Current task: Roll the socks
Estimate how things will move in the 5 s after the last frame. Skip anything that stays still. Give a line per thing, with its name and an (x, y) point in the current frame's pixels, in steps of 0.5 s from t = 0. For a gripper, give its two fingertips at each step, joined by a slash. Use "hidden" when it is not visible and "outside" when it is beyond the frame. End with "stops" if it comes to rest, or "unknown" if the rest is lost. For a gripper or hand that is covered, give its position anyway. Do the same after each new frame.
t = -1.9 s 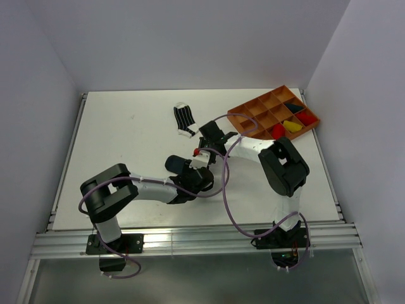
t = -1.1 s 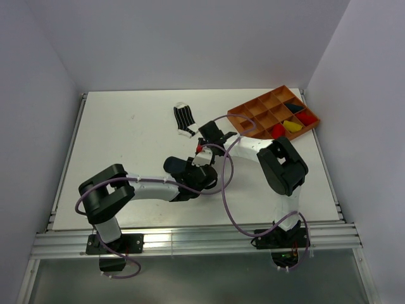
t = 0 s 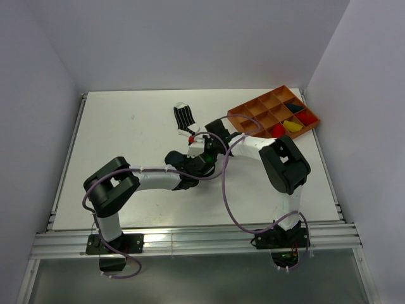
robot's left gripper: (194, 167)/(194, 167) (192, 165)/(192, 165) (192, 165)/(192, 165) (193, 166)/(193, 166) (193, 166)/(194, 166) (187, 170)/(197, 169) (191, 168)/(202, 170) (195, 168)/(196, 168) (192, 167)/(192, 167) stops
robot's right gripper: (195, 161)/(197, 162) (196, 151)/(205, 156) (194, 156)/(204, 163) (192, 160)/(201, 165) (197, 162)/(197, 162) (198, 160)/(198, 160) (198, 161)/(199, 161) (197, 160)/(198, 161) (198, 156)/(207, 161) (195, 155)/(203, 161) (191, 157)/(199, 162)

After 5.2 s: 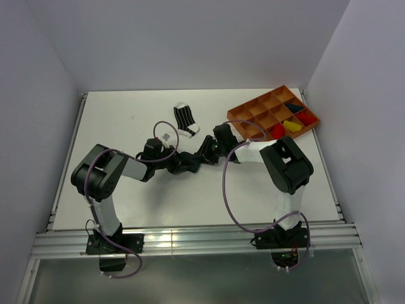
dark navy sock: (186, 161) (187, 162) (190, 162) (191, 162) (191, 163) (189, 163) (189, 164) (191, 165) stops
robot's left gripper: (193, 166)/(193, 166) (185, 170)/(193, 167) (190, 165)/(201, 167) (191, 167)/(201, 170) (197, 168)/(197, 168) (191, 166)/(192, 166) (192, 168)/(193, 167) (194, 168)/(195, 168) (188, 171)/(198, 171) (193, 165)/(204, 168) (192, 167)/(199, 169)

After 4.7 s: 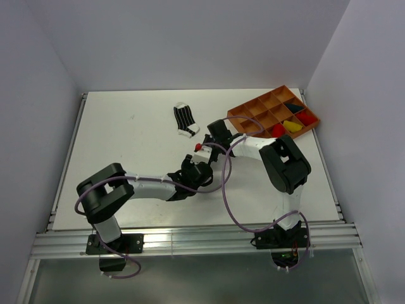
robot's left gripper: (191, 166)/(201, 170) (196, 167)/(196, 167) (192, 164)/(192, 164) (192, 164)/(192, 164) (195, 166)/(195, 166) (190, 169)/(198, 168) (195, 165)/(204, 168) (197, 166)/(200, 167) (196, 165)/(197, 165) (193, 164)/(193, 164) (193, 166)/(194, 166)
robot's right gripper: (196, 160)/(197, 160) (196, 159)/(197, 159) (194, 155)/(204, 161) (193, 153)/(202, 159) (198, 159)/(198, 159) (198, 159)/(199, 160) (198, 160)/(199, 161) (199, 159)/(200, 159) (195, 157)/(205, 162) (192, 157)/(202, 163) (189, 159)/(198, 164)

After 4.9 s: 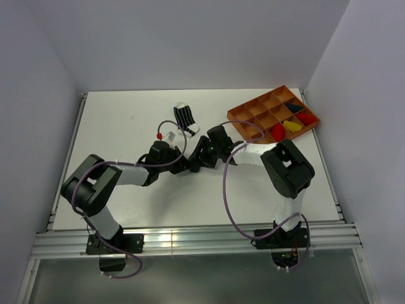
dark navy sock: (195, 165) (201, 159) (214, 149) (259, 127) (269, 135) (266, 138) (264, 140) stops
robot's left gripper: (194, 166)/(194, 166) (192, 167)/(193, 166) (172, 157)/(183, 153) (133, 141)/(154, 132) (99, 143)/(122, 132) (98, 145)/(122, 134) (99, 145)/(122, 135) (100, 145)/(123, 135) (100, 145)/(124, 135) (100, 145)/(124, 135) (105, 144)/(129, 136)
robot's right gripper: (189, 159)/(199, 164) (194, 161)/(195, 162) (209, 148)/(211, 149) (259, 119)/(262, 120) (269, 131)/(271, 132) (263, 139)/(266, 140) (260, 143)/(263, 144) (260, 144)/(263, 145) (257, 142)/(265, 146) (261, 137)/(267, 139) (262, 139)/(266, 140)

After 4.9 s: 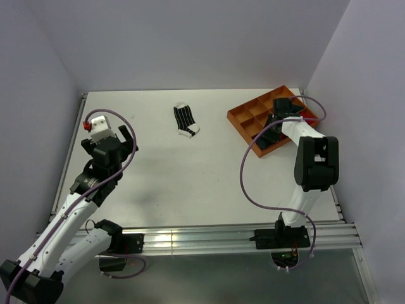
black and white striped sock: (185, 120) (185, 120) (185, 120) (185, 120) (188, 139) (187, 158) (187, 161) stops
robot's left gripper: (104, 145)/(128, 136) (133, 140)/(155, 136) (163, 121)/(183, 118) (183, 122)/(201, 121) (184, 142)/(202, 141) (178, 164)/(197, 165) (139, 152)/(158, 144) (119, 159)/(137, 149) (117, 159)/(135, 148) (119, 159)/(137, 149) (129, 162)/(146, 152)
robot's right gripper: (262, 139)/(266, 141) (262, 118)/(273, 124) (254, 136)/(266, 142) (249, 144)/(261, 149) (246, 148)/(258, 151) (225, 160)/(237, 157) (193, 176)/(203, 166) (184, 182)/(190, 173) (183, 186)/(187, 177) (184, 179)/(185, 176) (180, 180)/(180, 180)

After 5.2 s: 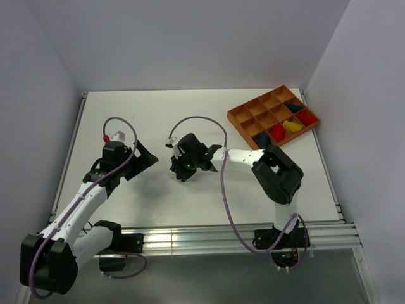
robot's left gripper: (141, 169)/(157, 159) (159, 177)/(172, 165) (166, 176)/(174, 167) (171, 172)/(171, 172) (172, 168)/(172, 168) (171, 169)/(171, 169) (171, 170)/(171, 170) (171, 170)/(171, 170) (169, 170)/(170, 169) (163, 170)/(171, 164) (163, 174)/(167, 170)

